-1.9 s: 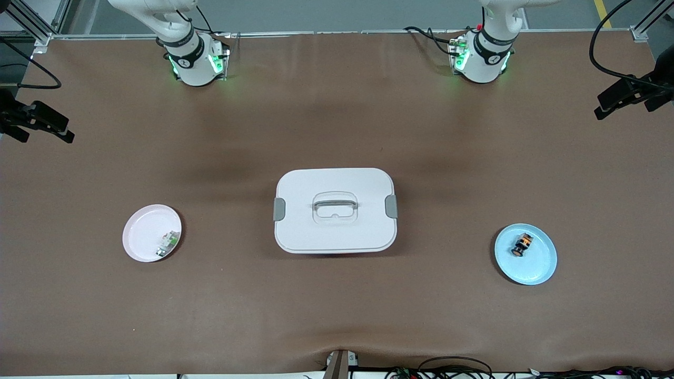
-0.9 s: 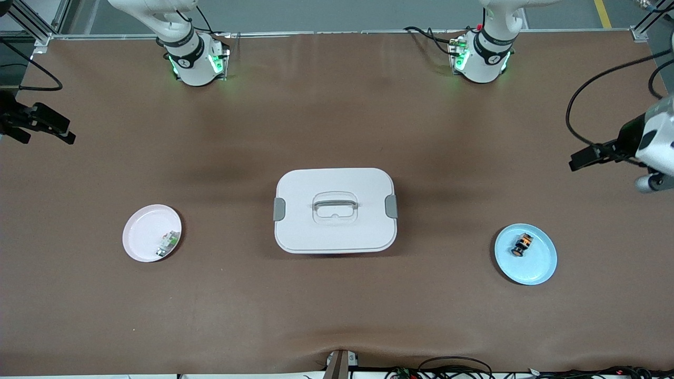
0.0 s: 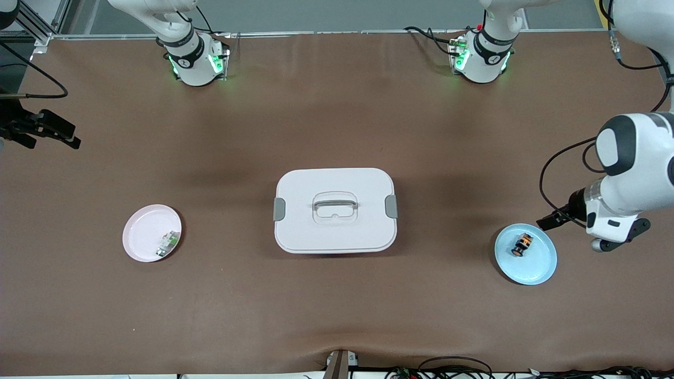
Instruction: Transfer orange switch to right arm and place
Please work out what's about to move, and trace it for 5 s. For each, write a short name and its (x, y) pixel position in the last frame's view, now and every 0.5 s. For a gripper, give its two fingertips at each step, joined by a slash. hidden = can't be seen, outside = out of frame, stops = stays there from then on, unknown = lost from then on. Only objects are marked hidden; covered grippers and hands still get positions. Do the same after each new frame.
orange and black switch: (521, 244) (521, 244) (521, 244) (521, 244) (521, 244) (521, 244) (521, 244) (521, 244) (521, 244) (524, 248) (506, 243)
robot's left gripper: (540, 224)/(566, 209) (528, 239)/(548, 219) (531, 250)/(546, 228) (523, 254)/(537, 232) (521, 254)/(535, 232) (519, 255)/(533, 234) (517, 255)/(531, 234) (516, 253)/(527, 236) (515, 255)/(524, 238) (518, 258)/(528, 242) (498, 254)/(507, 235)
robot's right gripper: (37, 145)/(78, 145) (45, 153)/(86, 152) (53, 155)/(93, 154) (79, 158)/(114, 155) (109, 157)/(141, 155) (134, 157)/(163, 156) (145, 159)/(175, 159) (156, 159)/(185, 161) stops

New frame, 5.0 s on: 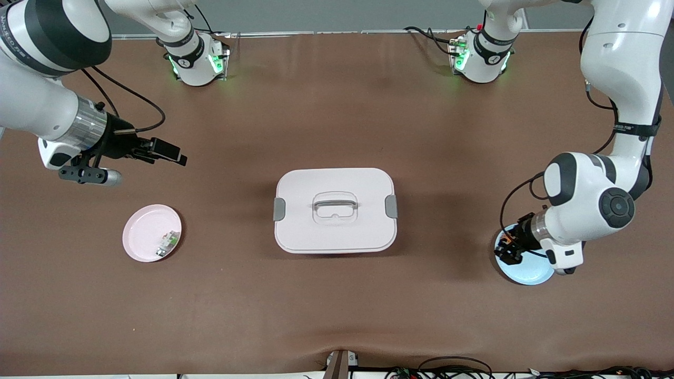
orange and black switch: (506, 243) (468, 226) (423, 204) (378, 181) (348, 167) (331, 160) (326, 155) (320, 151) stops
robot's left gripper: (498, 254)/(507, 235) (463, 240)/(471, 218) (415, 218)/(422, 193) (367, 192)/(375, 167) (344, 179)/(351, 153) (328, 175)/(333, 148) (322, 171)/(327, 144) (317, 166)/(322, 140) stops
robot's right gripper: (156, 160)/(185, 162) (163, 159)/(190, 160) (182, 157)/(205, 158) (203, 164)/(219, 167) (239, 162)/(255, 163) (261, 167)/(279, 167) (281, 165)/(297, 164) (304, 159)/(322, 157) (311, 154)/(330, 152) stops

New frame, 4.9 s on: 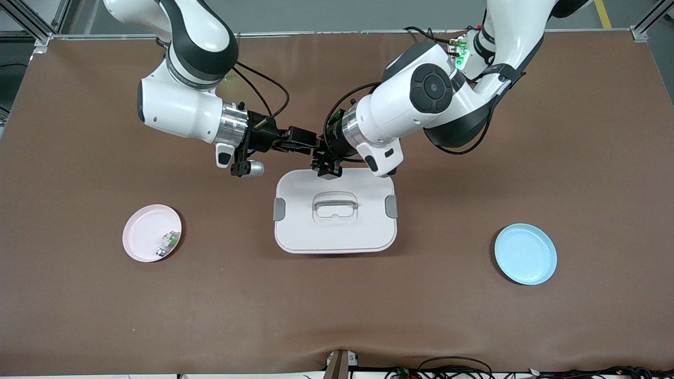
orange and black switch: (320, 151) (320, 151) (320, 151) (317, 152) (295, 159) (231, 171) (174, 183) (132, 197) (115, 216) (115, 230) (123, 232)
robot's left gripper: (316, 167)/(321, 141) (316, 167)/(321, 140) (316, 167)/(321, 140) (318, 172)/(324, 136) (380, 192)/(393, 158) (453, 198)/(484, 179) (538, 212)/(578, 199) (574, 210)/(619, 202) (578, 186)/(627, 178) (574, 168)/(620, 159) (568, 133)/(613, 125)
robot's right gripper: (311, 150)/(328, 147) (319, 150)/(327, 148) (319, 149)/(327, 148) (319, 149)/(327, 148) (294, 152)/(304, 148) (220, 165)/(232, 159) (160, 182)/(173, 173) (119, 199)/(132, 188) (102, 220)/(113, 208) (102, 237)/(110, 224) (113, 238)/(120, 226)

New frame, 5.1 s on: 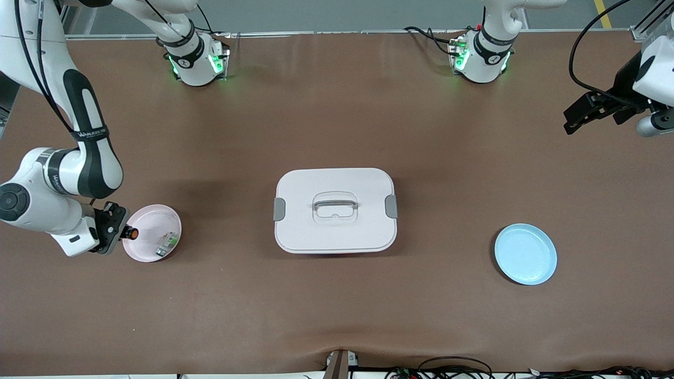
orange and black switch: (126, 232) (134, 232) (139, 231) stops
robot's right gripper: (116, 238)/(122, 225) (123, 237)/(129, 225) (129, 237)/(134, 225) (134, 236)/(138, 225) (135, 236)/(139, 224) (135, 238)/(139, 226) (130, 243)/(138, 223) (125, 244)/(137, 218) (131, 233)/(146, 207) (137, 216)/(157, 195) (141, 200)/(168, 185)

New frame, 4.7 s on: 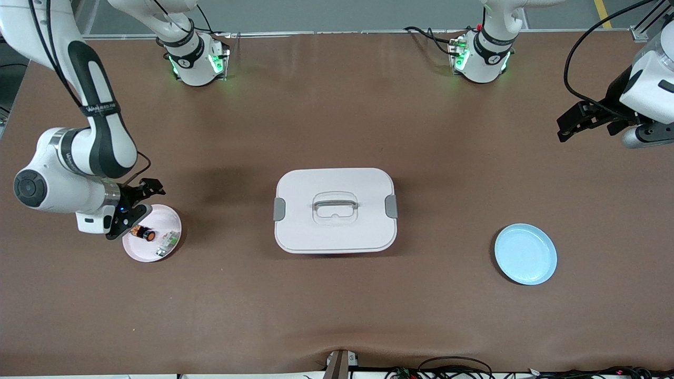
robot's right gripper: (139, 210)/(162, 191) (135, 190)/(165, 181) (94, 183)/(129, 175) (23, 181)/(67, 176) outside/(41, 178) outside/(41, 179) outside/(43, 179) (4, 178)/(50, 178) outside/(41, 157) (2, 146)/(45, 148) (1, 153)/(44, 158)

